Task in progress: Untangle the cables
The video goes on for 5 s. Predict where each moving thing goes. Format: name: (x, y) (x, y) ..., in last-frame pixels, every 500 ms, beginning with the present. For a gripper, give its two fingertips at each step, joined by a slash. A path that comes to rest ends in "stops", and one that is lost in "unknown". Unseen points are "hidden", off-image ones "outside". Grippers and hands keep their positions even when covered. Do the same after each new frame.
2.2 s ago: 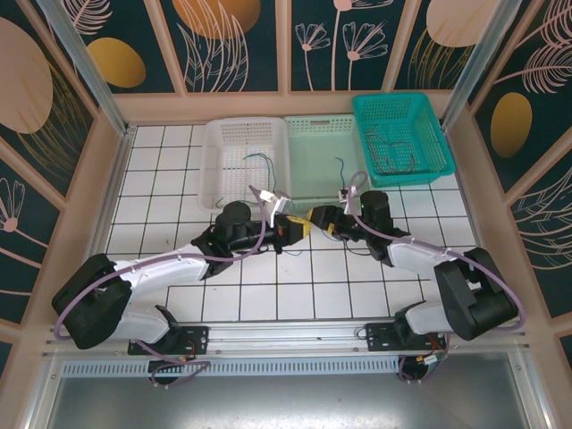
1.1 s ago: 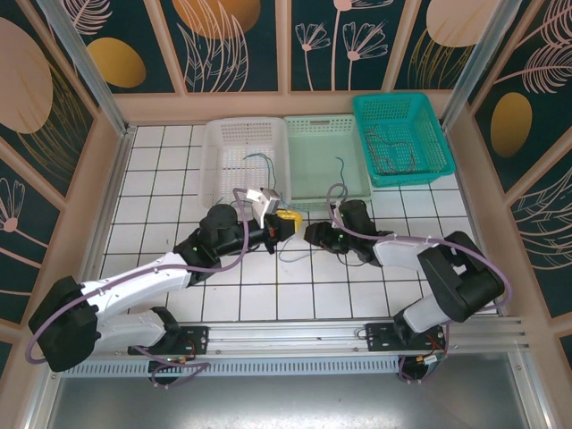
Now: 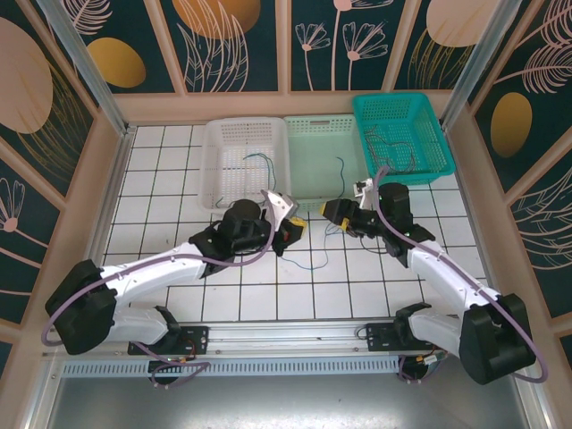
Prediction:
short blue cable: (313, 223) (315, 224) (318, 225) (320, 225) (323, 224) (324, 225) (323, 227) (322, 228) (323, 231) (327, 225) (333, 197)
robot's left gripper: (305, 225)/(305, 225) (309, 227)/(309, 227) (307, 227)/(308, 228) (314, 232)/(315, 233) (310, 230)/(311, 232) (316, 240)/(317, 242) (318, 237)/(318, 239) (319, 241)/(320, 242) (324, 240)/(324, 242) (327, 245)/(327, 247) (329, 230)/(331, 233)
robot's right gripper: (320, 210)/(330, 217) (308, 211)/(315, 221) (299, 215)/(305, 225) (291, 213)/(297, 222) (305, 200)/(311, 210) (321, 196)/(330, 204) (319, 226)/(326, 228) (319, 227)/(324, 226) (312, 236)/(314, 235) (320, 207)/(320, 207) (334, 165)/(335, 165)

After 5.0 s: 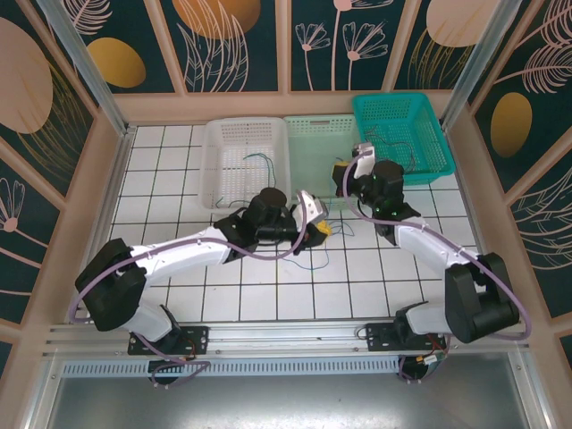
long blue cable: (321, 245) (321, 245) (321, 245) (322, 244) (325, 243) (325, 235) (323, 221) (320, 211) (317, 200) (321, 197) (323, 195)
short blue cable: (333, 197) (327, 184) (321, 171) (319, 165) stops
robot's left gripper: (329, 229)/(330, 232) (318, 164)/(334, 180) (296, 193)/(312, 207) (316, 232)/(327, 244) (325, 250)/(335, 257) (323, 249)/(323, 250) (319, 218)/(320, 218) (318, 200)/(318, 201) (327, 182)/(328, 183) (331, 178)/(331, 178) (333, 178)/(334, 178)
robot's right gripper: (335, 165)/(335, 165) (341, 128)/(341, 127) (323, 144)/(342, 141) (325, 133)/(351, 130) (336, 135)/(364, 135) (345, 143)/(374, 144) (344, 175)/(363, 174) (336, 183)/(350, 184) (341, 186)/(354, 186) (344, 193)/(358, 195) (343, 196)/(351, 198)

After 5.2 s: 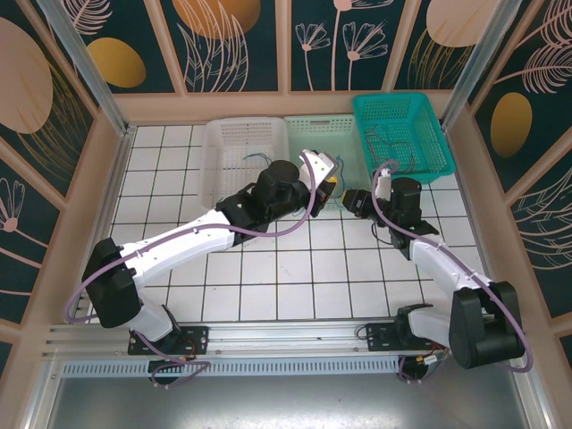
long blue cable: (324, 194) (329, 189) (335, 185) (339, 179) (341, 174) (359, 189) (367, 195) (361, 187) (355, 180) (354, 191) (349, 189)
robot's left gripper: (334, 178)/(334, 178) (330, 173)/(331, 173) (325, 166)/(325, 167) (319, 158)/(319, 158) (315, 148)/(316, 148) (309, 141)/(311, 143) (333, 144)/(336, 147) (324, 140)/(330, 145) (313, 156)/(322, 163) (299, 168)/(309, 175) (298, 170)/(309, 177)
robot's right gripper: (343, 194)/(349, 195) (349, 199)/(350, 199) (350, 203)/(355, 204) (357, 207)/(363, 209) (360, 209)/(368, 211) (369, 208)/(373, 209) (362, 156)/(364, 156) (358, 127)/(358, 127) (354, 85)/(355, 85) (331, 129)/(337, 131) (322, 136)/(346, 139)

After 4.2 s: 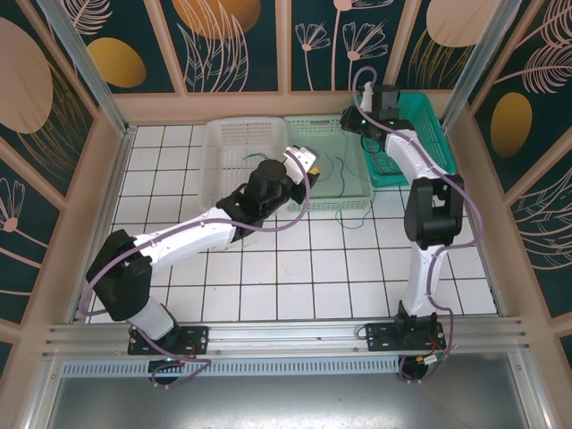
long blue cable: (357, 192) (352, 190) (349, 189) (349, 189) (349, 189) (349, 190) (349, 192) (345, 182) (336, 167) (332, 168) (332, 170)
robot's left gripper: (305, 160)/(314, 167) (298, 169)/(308, 176) (296, 176)/(307, 183) (294, 185)/(306, 193) (291, 194)/(305, 204) (284, 200)/(298, 210) (279, 199)/(295, 210) (278, 198)/(293, 208) (273, 194)/(290, 204) (269, 194)/(286, 203) (264, 191)/(287, 203)
robot's right gripper: (343, 117)/(344, 117) (319, 124)/(340, 129) (340, 149)/(364, 152) (361, 200)/(378, 205) (357, 226)/(370, 232) (357, 224)/(370, 229) (366, 227)/(366, 227) (373, 205)/(373, 205) (358, 155)/(358, 155) (350, 172)/(350, 172) (342, 160)/(367, 161)

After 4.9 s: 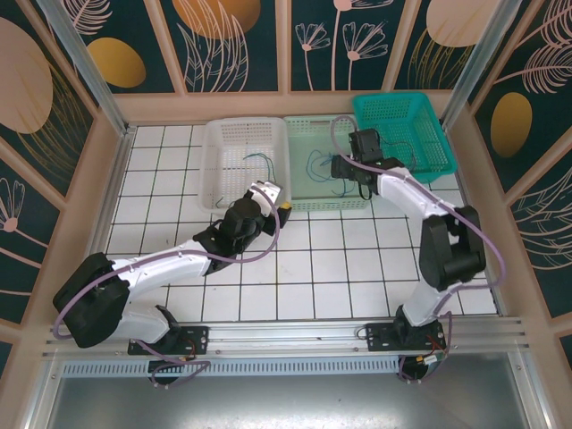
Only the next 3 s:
robot's left gripper: (266, 192)/(286, 203) (244, 186)/(276, 197) (188, 186)/(223, 185) (151, 204)/(185, 196) (154, 200)/(186, 196) (151, 198)/(182, 193) unknown
robot's right gripper: (339, 166)/(362, 167) (367, 170)/(400, 173) (388, 196)/(420, 201) (386, 198)/(416, 203) (385, 192)/(416, 195) (385, 192)/(415, 196) unknown

